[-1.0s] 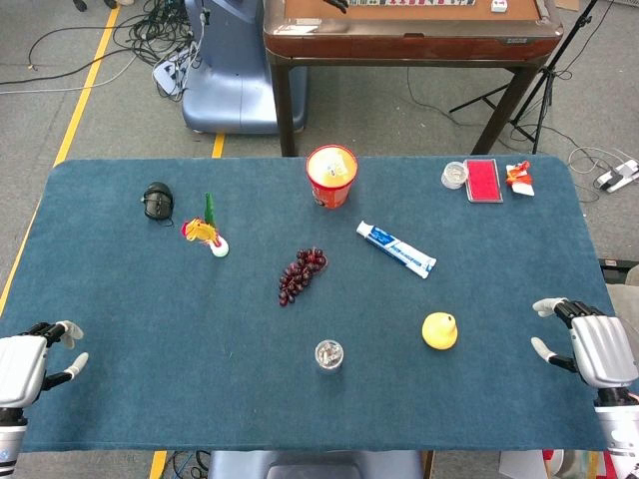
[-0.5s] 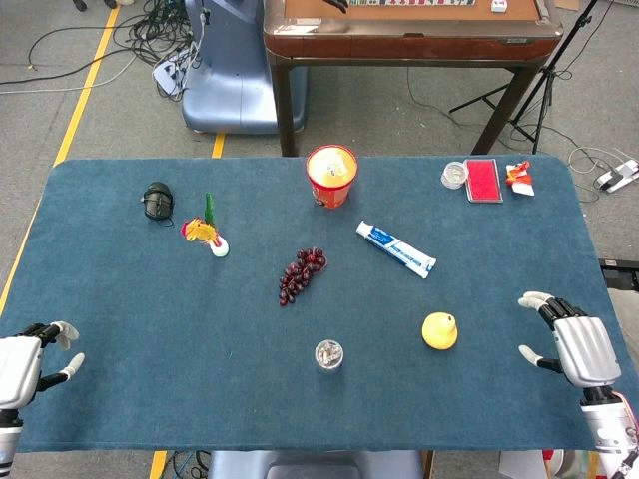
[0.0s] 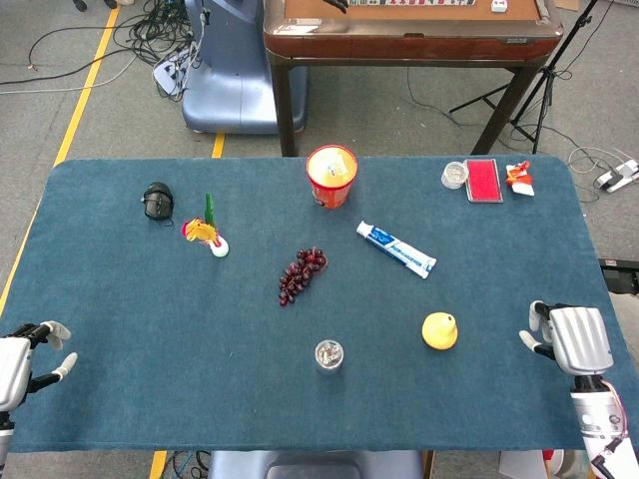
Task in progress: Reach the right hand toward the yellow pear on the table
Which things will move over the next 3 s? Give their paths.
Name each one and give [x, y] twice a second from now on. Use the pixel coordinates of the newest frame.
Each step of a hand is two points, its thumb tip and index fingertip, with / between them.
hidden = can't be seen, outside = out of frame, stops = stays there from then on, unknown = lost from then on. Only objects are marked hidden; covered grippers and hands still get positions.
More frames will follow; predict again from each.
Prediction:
yellow pear: [439, 330] [439, 330] [439, 330] [430, 325] [414, 317] [391, 307] [381, 304]
right robot hand: [521, 332]/[532, 325] [493, 337]/[502, 322] [472, 343]/[477, 326] [453, 336]/[454, 319] [433, 326]/[432, 309] [410, 315]/[407, 297] [400, 315]/[399, 296]

